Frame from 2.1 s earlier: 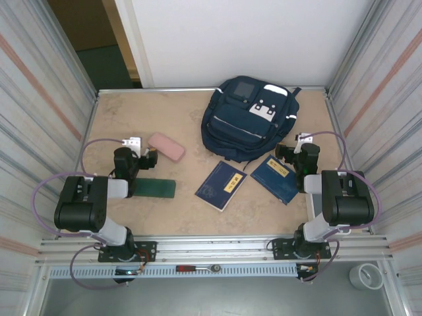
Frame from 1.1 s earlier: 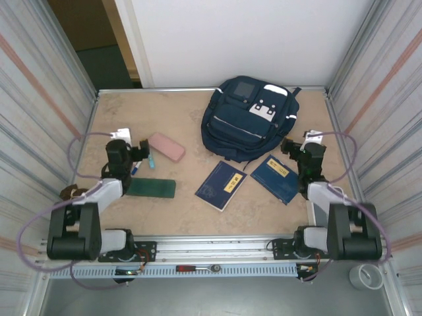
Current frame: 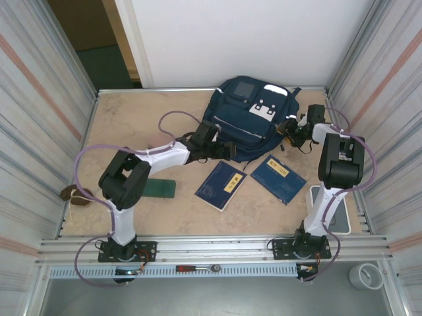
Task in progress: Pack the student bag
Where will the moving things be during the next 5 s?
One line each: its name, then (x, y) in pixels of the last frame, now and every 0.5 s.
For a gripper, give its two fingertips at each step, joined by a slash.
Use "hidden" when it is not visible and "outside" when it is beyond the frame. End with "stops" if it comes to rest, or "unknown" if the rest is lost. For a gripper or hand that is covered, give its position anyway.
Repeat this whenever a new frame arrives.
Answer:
navy backpack: (249, 118) (246, 119) (229, 118) (229, 118) (227, 117) (225, 117) (225, 117) (226, 116) stops
robot's left gripper: (214, 153)/(232, 152) (209, 147)/(221, 144) (178, 126)/(191, 121) (193, 144)/(208, 145) (215, 158)/(228, 165) (219, 150)/(229, 156) (220, 140)/(228, 143) (221, 143)/(221, 144) (204, 143)/(204, 143) (209, 149)/(209, 149) (215, 152)/(216, 152)
robot's right gripper: (280, 131)/(286, 138) (273, 133)/(274, 134) (245, 137)/(252, 143) (262, 137)/(270, 146) (257, 127)/(257, 127) (251, 123)/(251, 123) (251, 123)/(251, 123) (255, 126)/(255, 126) (259, 129)/(259, 129) (260, 125)/(262, 128) (253, 134)/(262, 147)

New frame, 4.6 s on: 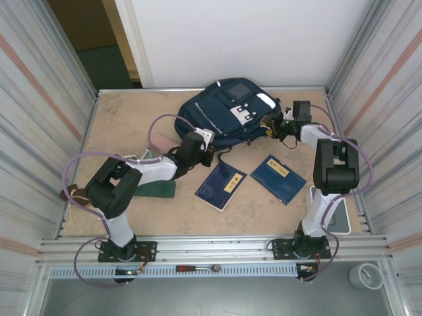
navy backpack: (227, 114) (228, 115) (228, 115) (228, 115) (228, 115) (228, 115) (231, 116) (235, 117) (237, 120) (243, 124) (242, 124)
robot's left gripper: (212, 150)/(213, 150) (215, 153)/(216, 153) (217, 156)/(217, 156) (218, 155)/(218, 155) (216, 154)/(219, 155) (214, 155)/(215, 155) (200, 150)/(201, 150) (219, 150)/(220, 150) (225, 155)/(226, 155) (204, 151)/(204, 151) (207, 153)/(207, 153)
robot's right gripper: (262, 122)/(265, 128) (247, 136)/(256, 149) (240, 140)/(243, 144) (241, 140)/(242, 142) (240, 137)/(240, 139) (241, 138)/(242, 140) (251, 133)/(252, 135) (260, 124)/(268, 136) (245, 135)/(252, 144) (262, 141)/(263, 142) (263, 132)/(274, 140)

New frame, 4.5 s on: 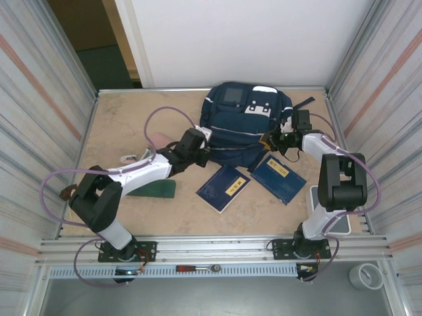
navy backpack: (243, 124) (242, 124) (242, 124) (242, 124) (242, 124) (242, 124) (243, 124) (243, 126) (240, 128) (236, 129) (235, 129)
robot's left gripper: (204, 151)/(205, 151) (207, 153)/(207, 153) (204, 154)/(205, 154) (207, 158)/(207, 158) (211, 159)/(211, 159) (212, 158)/(213, 158) (213, 157)/(214, 158) (201, 151)/(201, 152) (200, 150)/(200, 151) (210, 162)/(210, 162) (209, 161)/(210, 161)
robot's right gripper: (262, 141)/(263, 143) (263, 132)/(274, 140) (229, 152)/(244, 144) (235, 154)/(236, 153) (234, 154)/(234, 154) (234, 154)/(234, 154) (234, 154)/(234, 154) (239, 153)/(239, 153) (238, 148)/(240, 147) (229, 157)/(242, 149) (222, 160)/(228, 154)

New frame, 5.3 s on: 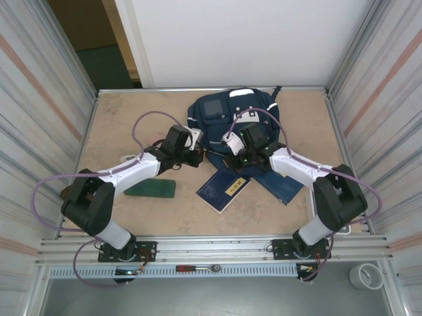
navy backpack: (235, 130) (234, 130) (234, 132) (233, 133) (232, 132) (233, 125) (229, 125) (224, 125) (221, 124) stops
robot's left gripper: (202, 156)/(203, 156) (185, 141)/(185, 141) (182, 140)/(187, 140) (189, 147)/(202, 147) (201, 151)/(214, 153) (202, 135)/(217, 145) (212, 129)/(226, 146) (213, 139)/(222, 157) (218, 141)/(220, 147) (214, 114)/(215, 114) (207, 118)/(210, 120)
robot's right gripper: (227, 160)/(227, 160) (230, 160)/(230, 160) (223, 159)/(230, 153) (255, 140)/(270, 141) (261, 143)/(262, 143) (256, 116)/(256, 116) (250, 114)/(250, 114) (246, 113)/(247, 113) (245, 113)/(245, 113) (247, 109)/(251, 116) (260, 132)/(270, 141)

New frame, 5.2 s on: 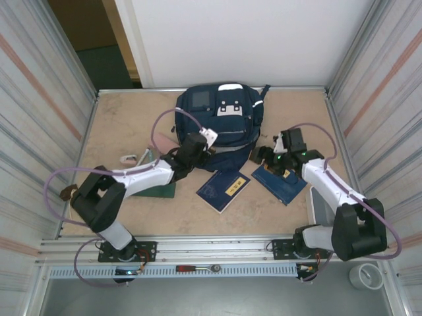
dark navy book with yellow label: (223, 188) (223, 188) (223, 189) (225, 190) (231, 178) (220, 152) (220, 126) (237, 122) (254, 119) (261, 123) (266, 128)
robot's left gripper: (199, 140)/(211, 148) (194, 186)/(209, 191) (199, 190)/(214, 194) (205, 200)/(219, 205) (196, 176)/(210, 178) (211, 156)/(215, 156) (206, 121)/(207, 121) (207, 119)/(209, 118) (203, 127)/(216, 137) (215, 137)/(222, 152) (214, 135)/(221, 150)
robot's right gripper: (252, 158)/(265, 166) (232, 190)/(248, 195) (228, 189)/(240, 194) (238, 192)/(238, 192) (243, 172)/(243, 172) (235, 151)/(235, 151) (228, 128)/(237, 134) (225, 116)/(225, 116) (263, 112)/(263, 113) (271, 119)/(272, 120) (271, 126)/(272, 127)

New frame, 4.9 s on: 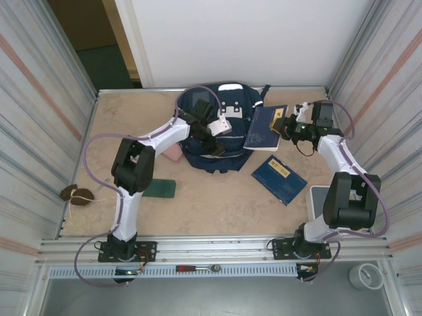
dark navy book with yellow label: (266, 128) (266, 128) (265, 136) (264, 143) (262, 150) (257, 152) (247, 143) (233, 130) (220, 117) hidden hidden
thin blue book with yellow label: (280, 180) (280, 180) (280, 180) (280, 180) (280, 180) (280, 180) (280, 180) (280, 180) (280, 180) (280, 180) (265, 191)
robot's left gripper: (214, 136)/(222, 150) (211, 133)/(218, 149) (214, 137)/(219, 152) (220, 143)/(222, 148) (221, 134)/(221, 135) (218, 114)/(219, 115) (222, 105)/(223, 105) (220, 100)/(220, 101) (219, 98)/(220, 98) (221, 116)/(223, 117) (201, 140)/(214, 142)
robot's right gripper: (271, 126)/(272, 127) (271, 127)/(272, 128) (270, 136)/(271, 137) (269, 142)/(270, 143) (268, 148)/(269, 149) (260, 149)/(261, 150) (239, 144)/(240, 145) (231, 119)/(232, 120) (234, 116)/(242, 125) (274, 148)/(289, 160) (272, 170)/(288, 181)

